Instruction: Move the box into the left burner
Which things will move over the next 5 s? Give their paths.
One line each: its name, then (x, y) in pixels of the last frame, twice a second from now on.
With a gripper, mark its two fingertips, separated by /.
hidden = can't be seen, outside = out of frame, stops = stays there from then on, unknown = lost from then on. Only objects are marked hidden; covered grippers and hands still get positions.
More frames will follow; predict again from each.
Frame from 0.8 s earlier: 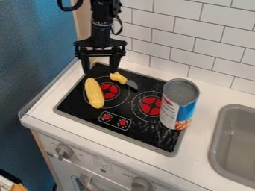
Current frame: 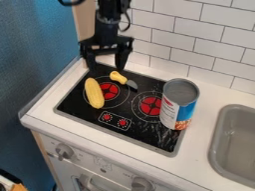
blue and white tin can: (179, 104) (179, 104) (179, 104) (178, 104) (172, 102) (166, 100) (148, 95) (131, 89) (116, 83) (106, 78) (105, 77)
yellow toy corn cob: (94, 93) (94, 93) (94, 93) (94, 93) (94, 93) (94, 93) (94, 93) (94, 93) (92, 94) (88, 94) (87, 94)
black robot gripper: (92, 71)/(120, 70) (142, 77)/(168, 68) (194, 98)/(221, 88) (206, 120)/(232, 110) (187, 124)/(211, 113) (169, 128)/(189, 116) (149, 125)/(168, 112) (131, 118)/(150, 105) (116, 109)/(134, 96) (107, 100)/(125, 88) (109, 97)/(126, 88)

